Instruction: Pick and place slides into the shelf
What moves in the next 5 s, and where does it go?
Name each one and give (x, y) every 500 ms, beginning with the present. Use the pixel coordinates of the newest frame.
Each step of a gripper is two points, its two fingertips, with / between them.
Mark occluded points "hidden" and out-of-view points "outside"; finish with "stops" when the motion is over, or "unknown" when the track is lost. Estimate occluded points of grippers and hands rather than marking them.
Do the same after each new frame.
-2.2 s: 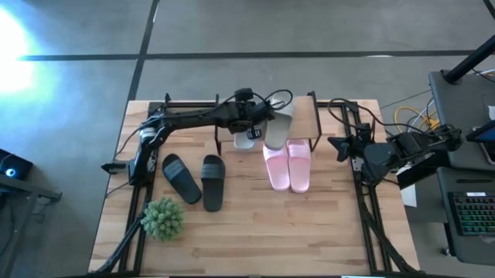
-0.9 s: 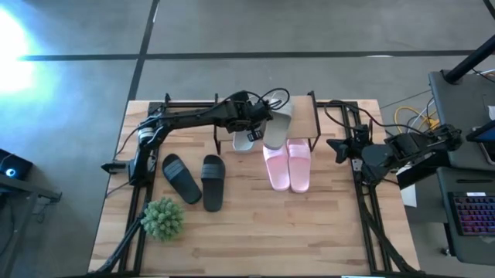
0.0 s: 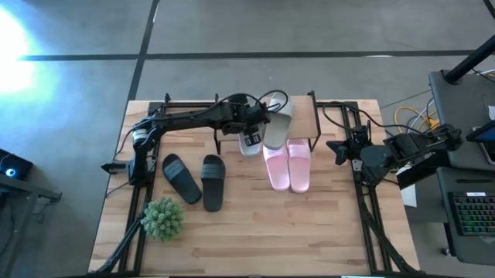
robot's left gripper: (250, 114)/(252, 121) (249, 114)/(251, 121) (250, 115)/(252, 123) (250, 112)/(253, 119) (240, 133)/(243, 139) (232, 136)/(232, 136) (234, 139)/(234, 139) (233, 130)/(233, 130) (231, 123)/(231, 123) (234, 124)/(234, 124) (237, 119)/(237, 119)
robot's right gripper: (327, 143)/(327, 143) (327, 143)/(327, 143) (327, 143)/(328, 143) (327, 144)/(328, 144) (327, 146)/(327, 146) (326, 146)/(327, 146) (316, 155)/(316, 155) (309, 145)/(309, 145) (302, 130)/(302, 130) (301, 122)/(301, 122) (296, 116)/(296, 116)

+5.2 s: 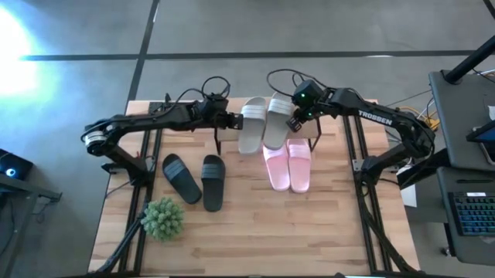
robot's left gripper: (239, 118)/(239, 118) (239, 116)/(239, 116) (237, 117)/(237, 117) (240, 134)/(240, 134) (242, 148)/(242, 148) (250, 161)/(250, 161) (255, 166)/(255, 166) (255, 151)/(255, 151) (257, 147)/(257, 147) (247, 143)/(247, 143) (231, 121)/(231, 121)
robot's right gripper: (294, 116)/(294, 116) (294, 114)/(294, 114) (292, 112)/(292, 112) (293, 114)/(293, 114) (284, 127)/(284, 127) (281, 127)/(281, 127) (282, 127)/(282, 127) (282, 127)/(282, 127) (283, 126)/(283, 126) (289, 122)/(289, 122) (297, 120)/(297, 120)

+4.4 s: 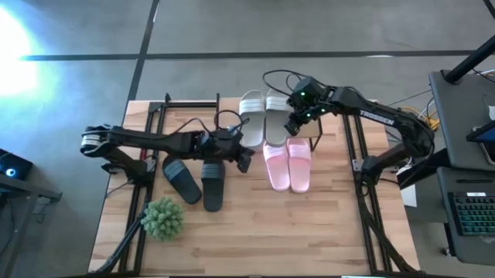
robot's left gripper: (254, 150)/(254, 150) (232, 124)/(232, 124) (235, 121)/(235, 121) (239, 121)/(239, 121) (237, 114)/(237, 114) (239, 116)/(239, 116) (239, 118)/(239, 118) (240, 117)/(240, 117) (239, 114)/(239, 114) (231, 121)/(231, 121) (236, 142)/(236, 142)
robot's right gripper: (286, 123)/(286, 123) (299, 118)/(299, 118) (291, 120)/(291, 120) (287, 117)/(287, 117) (292, 121)/(292, 121) (292, 118)/(292, 118) (291, 114)/(291, 114) (291, 116)/(291, 116) (294, 117)/(294, 117) (299, 118)/(299, 118) (307, 122)/(307, 122)

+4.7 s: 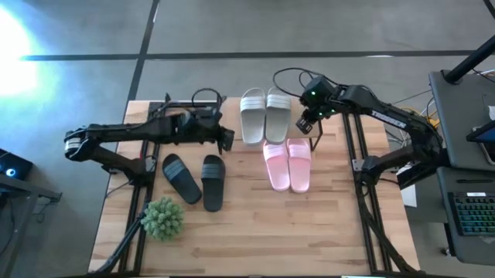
black slide sandal: (213, 183) (213, 183) (213, 183) (213, 183) (213, 183) (213, 183) (213, 182) (220, 184) (227, 187) (230, 188) (241, 190)
robot's left gripper: (233, 129)/(233, 129) (237, 152)/(237, 152) (232, 159)/(232, 159) (209, 166)/(209, 166) (193, 172)/(193, 172) (202, 180)/(202, 180) (201, 171)/(201, 171) (213, 175)/(213, 175) (227, 181)/(227, 181) (214, 177)/(214, 177) (230, 183)/(230, 183)
robot's right gripper: (302, 117)/(302, 117) (311, 132)/(311, 132) (295, 153)/(295, 153) (277, 158)/(277, 158) (260, 164)/(260, 164) (256, 173)/(256, 173) (258, 182)/(258, 182) (260, 181)/(260, 181) (261, 184)/(261, 184) (264, 184)/(264, 184) (265, 184)/(265, 184)

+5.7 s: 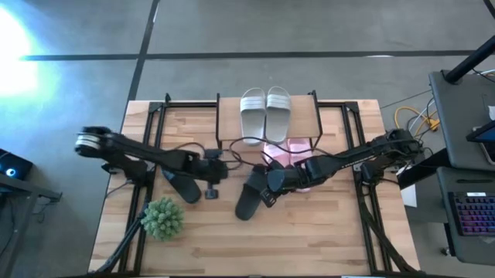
black slide sandal: (182, 178) (182, 178) (182, 178) (181, 178) (180, 178) (178, 177) (184, 178) (214, 184) (226, 189) (229, 188) (231, 187)
robot's left gripper: (228, 177)/(228, 177) (180, 163)/(183, 167) (178, 167)/(180, 171) (182, 166)/(184, 170) (177, 167)/(179, 172) (176, 165)/(178, 170) (178, 166)/(178, 167) (220, 170)/(221, 170) (234, 176)/(234, 176) (239, 173)/(239, 177) (239, 170)/(239, 179)

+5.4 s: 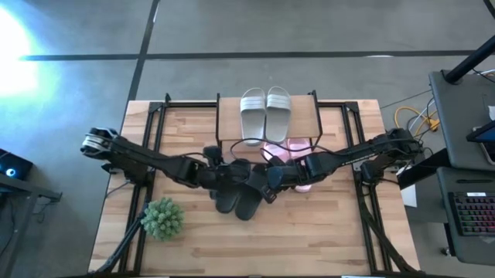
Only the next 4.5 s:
black slide sandal: (252, 192) (252, 192) (253, 191) (256, 185) (256, 178) stops
black slide sandal: (233, 186) (233, 186) (233, 186) (232, 184) (234, 177) (234, 174) (234, 173) (234, 173) (234, 172) (234, 168)
robot's left gripper: (229, 164)/(230, 173) (214, 177)/(215, 184) (215, 185)/(216, 188) (225, 190)/(225, 193) (230, 183)/(231, 186) (231, 178)/(232, 181) (221, 181)/(222, 184) (222, 202)/(222, 205) (233, 203)/(233, 206) (239, 190)/(239, 193)
robot's right gripper: (268, 184)/(268, 184) (266, 195)/(266, 195) (262, 203)/(262, 203) (260, 187)/(260, 187) (260, 177)/(260, 177) (259, 173)/(259, 173) (283, 173)/(283, 173) (270, 187)/(270, 187) (265, 198)/(265, 198) (260, 207)/(260, 207)

